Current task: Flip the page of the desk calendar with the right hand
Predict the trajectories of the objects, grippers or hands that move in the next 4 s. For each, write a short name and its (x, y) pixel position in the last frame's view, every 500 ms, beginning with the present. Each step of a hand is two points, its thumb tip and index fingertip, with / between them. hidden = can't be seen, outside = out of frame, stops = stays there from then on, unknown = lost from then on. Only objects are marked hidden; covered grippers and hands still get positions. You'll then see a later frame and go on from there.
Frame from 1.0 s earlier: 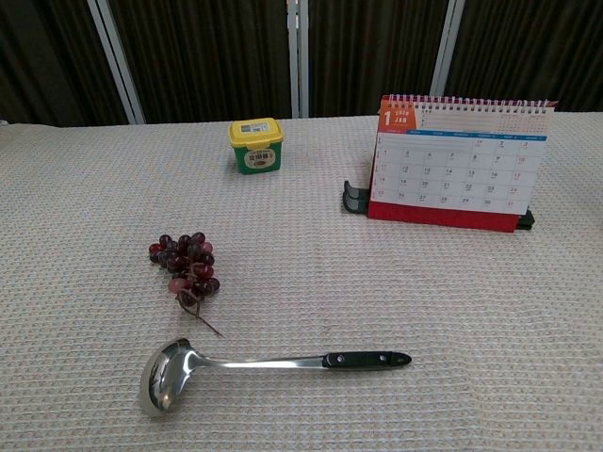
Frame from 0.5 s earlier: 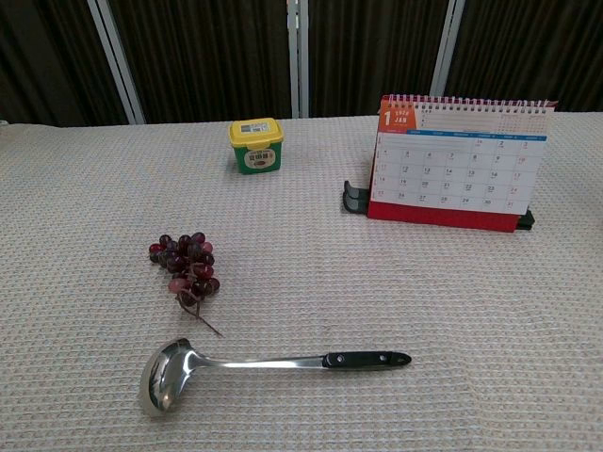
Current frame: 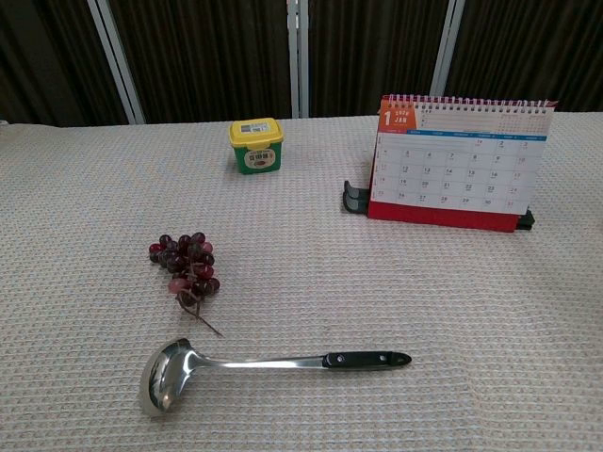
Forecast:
spiral-bound desk calendar: (457, 162) (457, 162) (457, 162) (457, 162) (453, 159) (441, 152) (438, 145) (443, 127) (443, 127)
right robot hand: outside (497, 175)/(519, 223) (497, 202)/(509, 242) (497, 205)/(506, 237) (490, 198)/(494, 225) (462, 181)/(460, 203) (437, 135)/(434, 156) outside (484, 17)/(478, 46)

